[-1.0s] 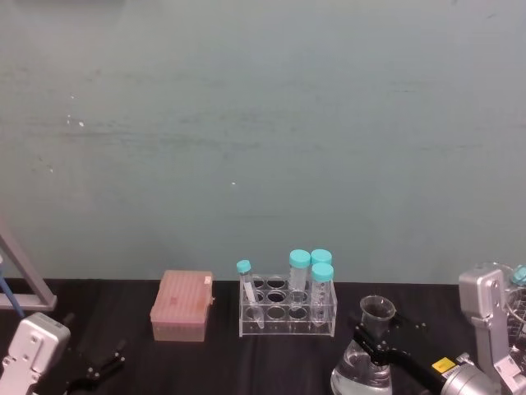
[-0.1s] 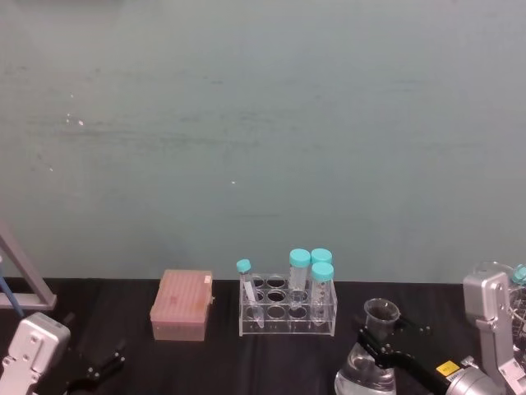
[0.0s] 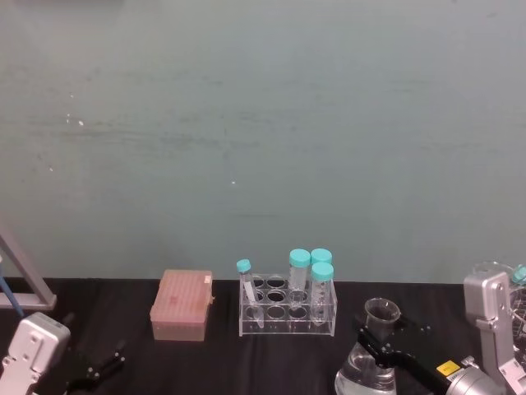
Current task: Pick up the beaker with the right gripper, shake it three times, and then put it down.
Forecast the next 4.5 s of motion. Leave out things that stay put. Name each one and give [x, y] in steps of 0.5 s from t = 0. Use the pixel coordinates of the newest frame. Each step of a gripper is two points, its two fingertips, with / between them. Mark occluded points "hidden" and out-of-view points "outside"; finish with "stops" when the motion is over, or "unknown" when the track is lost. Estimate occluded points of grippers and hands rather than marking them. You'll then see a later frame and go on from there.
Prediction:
robot's right gripper: [359, 313]/[378, 306] [357, 309]/[376, 302] [353, 309]/[372, 302] [354, 310]/[373, 302] [354, 310]/[372, 302] [353, 309]/[373, 301] [344, 314]/[382, 298] [349, 303]/[390, 286] [421, 266]/[470, 259] [438, 313]/[487, 309]

